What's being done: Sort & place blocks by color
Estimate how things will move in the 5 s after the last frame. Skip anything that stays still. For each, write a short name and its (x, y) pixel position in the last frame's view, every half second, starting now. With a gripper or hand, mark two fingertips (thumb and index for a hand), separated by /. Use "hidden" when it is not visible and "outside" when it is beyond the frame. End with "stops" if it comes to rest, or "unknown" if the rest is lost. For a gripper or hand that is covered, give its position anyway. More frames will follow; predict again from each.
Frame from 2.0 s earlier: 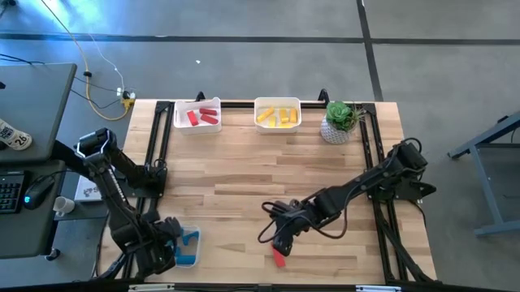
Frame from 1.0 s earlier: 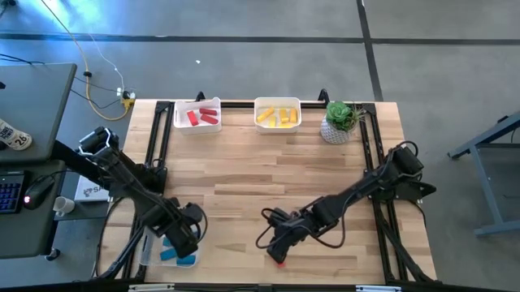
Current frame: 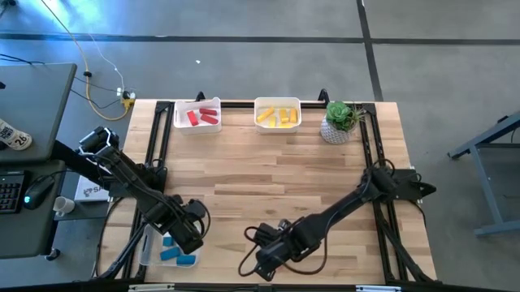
red rectangular block: hidden hidden hidden hidden hidden hidden hidden (257, 254) (252, 254) (247, 248) (243, 236)
robot's left gripper: (189, 223)/(193, 233) (189, 223)/(194, 233) (191, 221)/(195, 231) (191, 222)/(196, 231) (192, 222)/(196, 231) (192, 221)/(197, 231) (194, 222)/(198, 232) (202, 232)/(206, 242) (216, 240)/(220, 249) (232, 233)/(235, 241) (235, 228)/(239, 236)
robot's right gripper: (262, 258)/(267, 248) (270, 249)/(277, 240) (273, 248)/(281, 240) (273, 253)/(281, 245) (275, 258)/(283, 252) (279, 258)/(285, 253) (280, 256)/(283, 253) (268, 261)/(270, 257) (255, 262)/(256, 256) (250, 250)/(251, 245) (245, 237)/(247, 232)

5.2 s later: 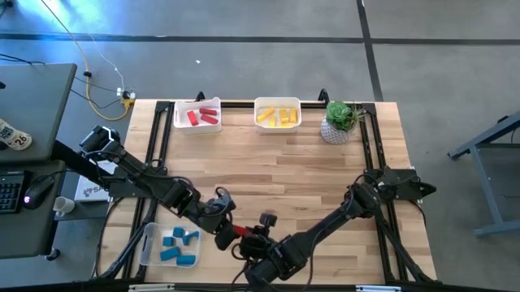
red rectangular block: (242, 231) (241, 229) (239, 228) (238, 226) hidden hidden hidden hidden hidden hidden (210, 118)
robot's left gripper: (235, 229)/(239, 236) (237, 228)/(239, 233) (237, 228)/(238, 230) (236, 223)/(237, 225) (232, 198)/(233, 199) (221, 152)/(222, 154) (208, 121)/(209, 122) (201, 108)/(203, 109) (199, 108)/(205, 111) (206, 112)/(212, 117) (217, 130)/(220, 137)
robot's right gripper: (244, 235)/(246, 230) (243, 234)/(245, 228) (243, 232)/(245, 227) (244, 232)/(247, 223) (254, 222)/(257, 210) (254, 218)/(258, 207) (253, 212)/(258, 202) (254, 209)/(258, 199) (255, 211)/(260, 200) (265, 206)/(270, 196) (270, 193)/(274, 184)

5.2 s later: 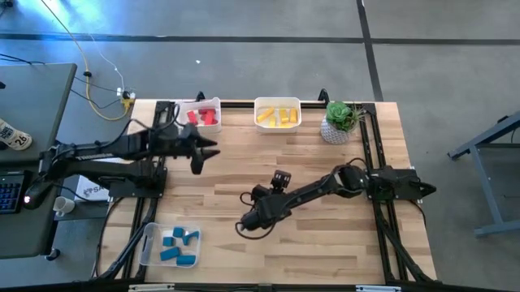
robot's left gripper: (217, 143)/(220, 150) (215, 163)/(215, 170) (212, 172)/(210, 180) (210, 171)/(207, 179) (207, 169)/(205, 178) stops
robot's right gripper: (275, 189)/(278, 180) (289, 180)/(294, 172) (295, 178)/(301, 169) (308, 171)/(313, 163) (315, 170)/(317, 161) (320, 172)/(321, 162) (322, 180)/(321, 171) (321, 172)/(322, 163) stops

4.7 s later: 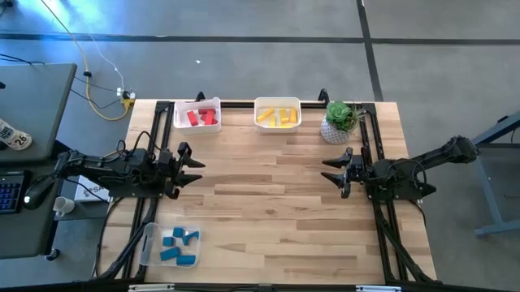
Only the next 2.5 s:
human hand: outside outside (2, 204)/(18, 194) (13, 195)/(30, 186) (20, 193)/(35, 181) (20, 194)/(36, 182)

